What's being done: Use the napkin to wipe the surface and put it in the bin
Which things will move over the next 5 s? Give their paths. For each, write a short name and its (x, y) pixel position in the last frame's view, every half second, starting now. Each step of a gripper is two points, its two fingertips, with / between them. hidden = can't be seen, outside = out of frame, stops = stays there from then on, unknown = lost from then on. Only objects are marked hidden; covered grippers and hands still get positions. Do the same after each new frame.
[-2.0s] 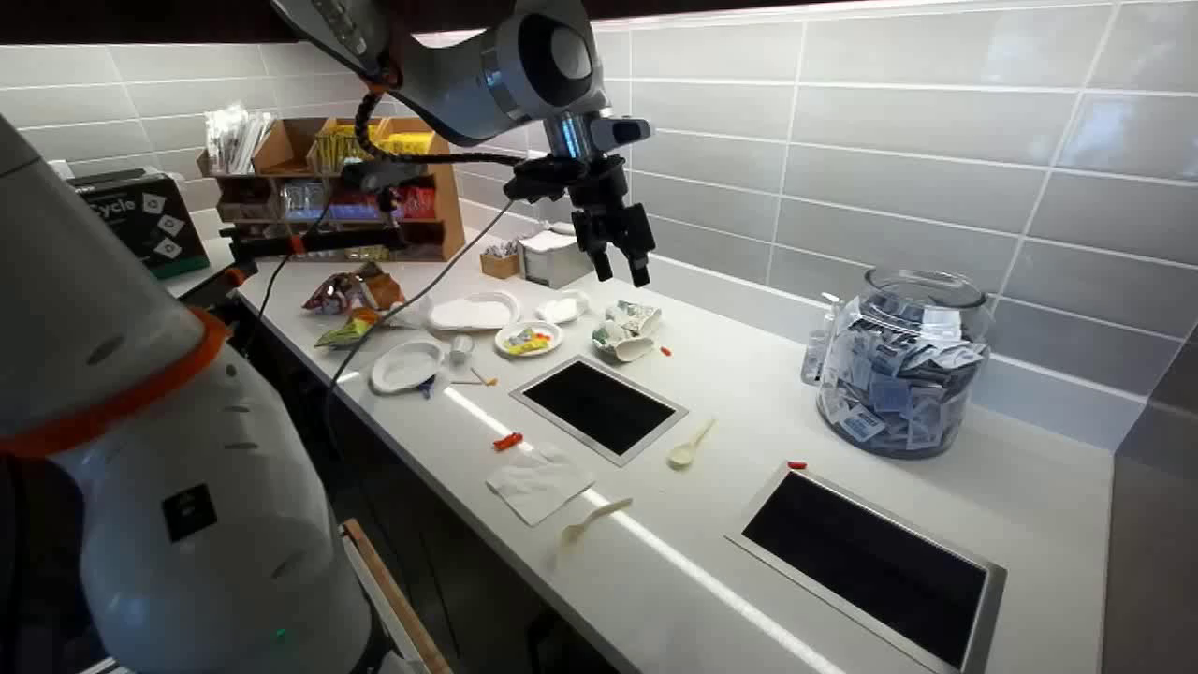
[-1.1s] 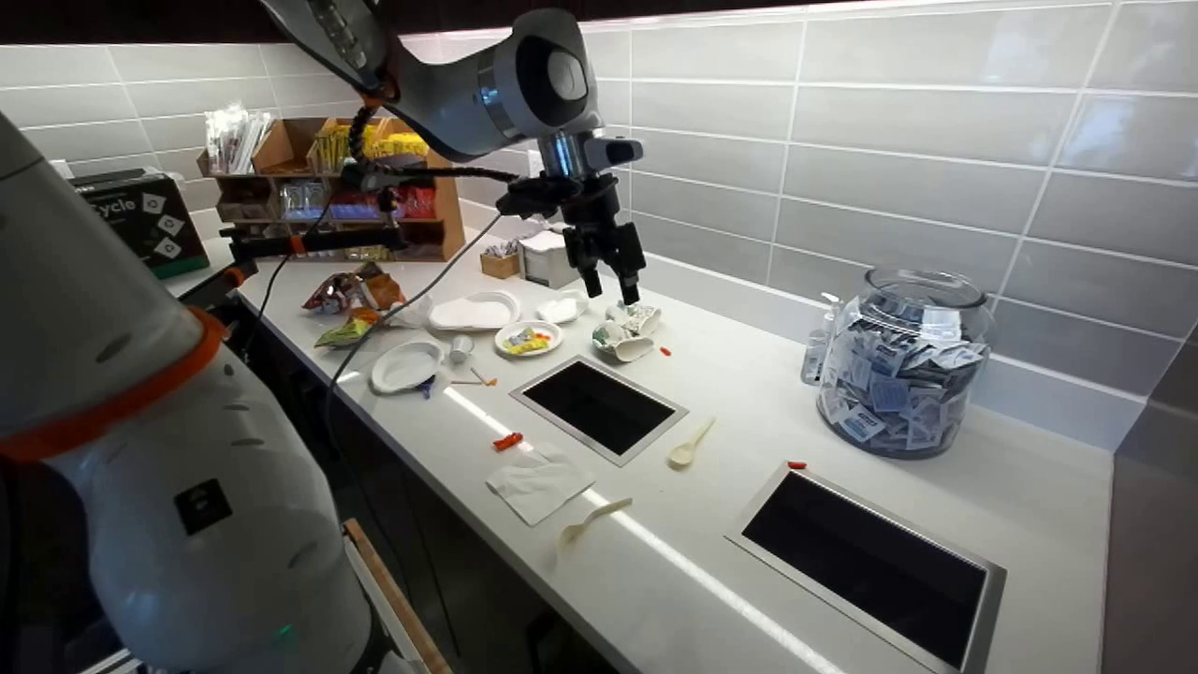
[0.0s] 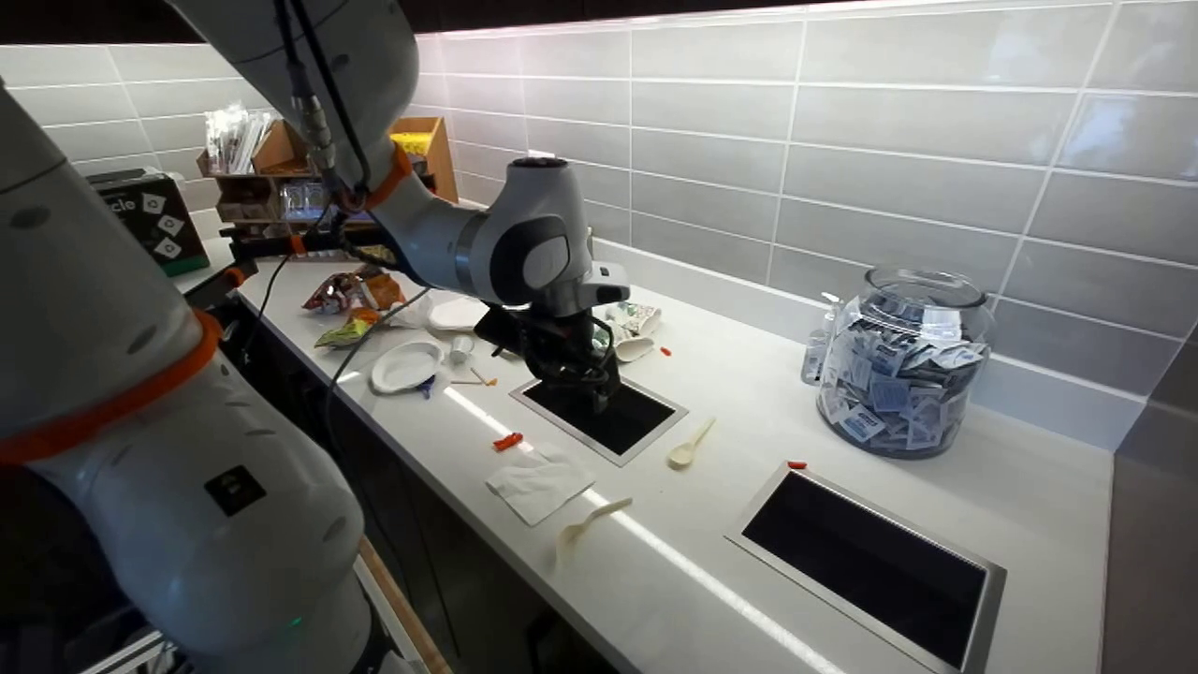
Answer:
white paper napkin: (539, 483) (539, 483) (539, 483) (539, 483) (539, 483) (536, 482) (533, 481) (539, 474) (535, 477) (524, 487) (503, 487)
gripper: (599, 408)/(556, 388) (599, 411)/(553, 393) (597, 422)/(546, 408) (593, 435)/(541, 422) (582, 456)/(531, 442) (569, 472)/(517, 458) (566, 472)/(534, 463) (556, 466)/(552, 464) (552, 469)/(551, 469) (539, 478)/(538, 477) (516, 487)/(515, 487)

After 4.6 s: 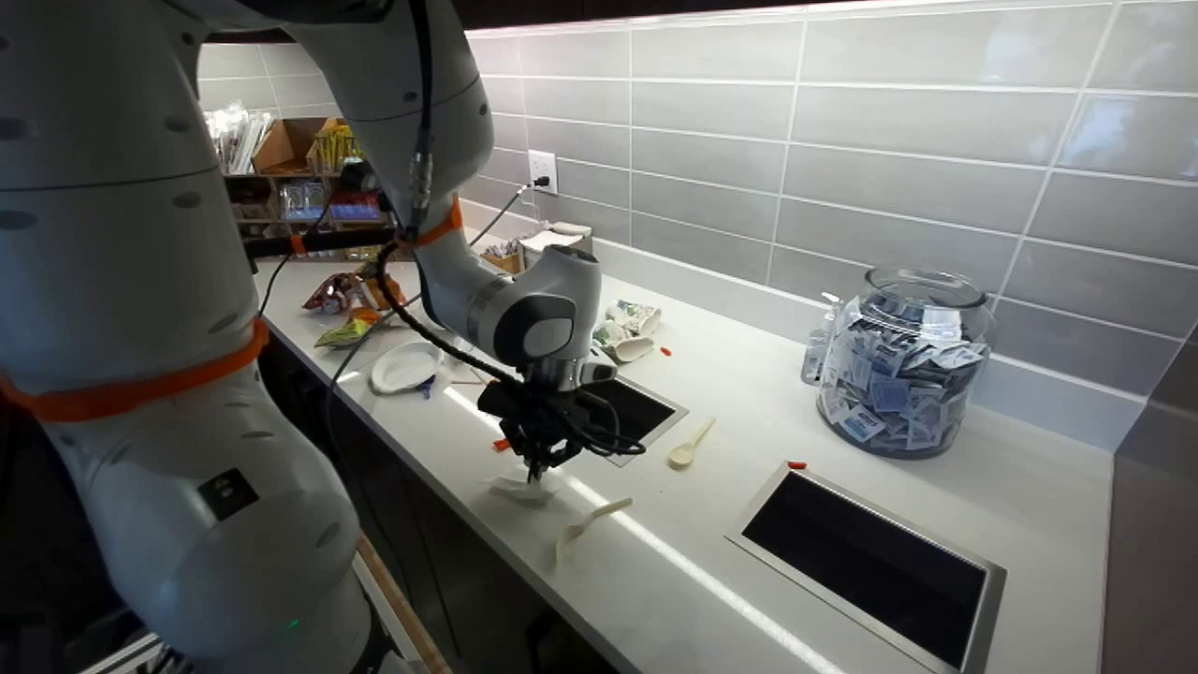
white paper napkin: (522, 489) (498, 486) (474, 483) (458, 477) (473, 457) (491, 445) stops
gripper: (535, 480)/(534, 480) (510, 488)/(510, 488) (483, 484)/(482, 483) (472, 474)/(472, 474) (483, 447)/(482, 447) (507, 431)/(506, 431) (516, 436)/(501, 430) (531, 433)/(492, 418) (532, 439)/(491, 420) (529, 443)/(490, 423) (522, 444)/(496, 430)

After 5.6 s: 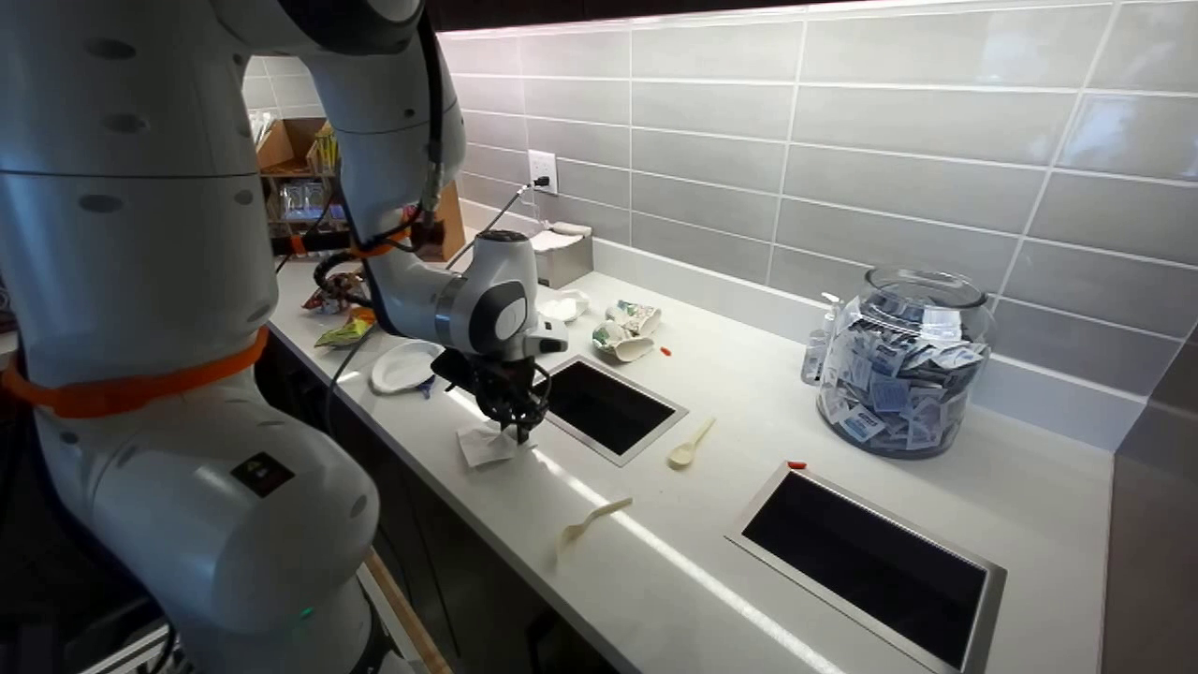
white paper napkin: (489, 444) (492, 442) (496, 440) (512, 433) (534, 416) (557, 402) (580, 389) (590, 390) (592, 399) hidden hidden
gripper: (522, 439)/(507, 430) (521, 436)/(513, 431) (523, 434)/(516, 430) (537, 425)/(530, 421) (559, 408)/(552, 404) (580, 392)/(573, 389) (599, 384)/(593, 381) (609, 383)/(602, 380) (614, 385)/(600, 378) (622, 385)/(589, 369) (616, 379)/(581, 363)

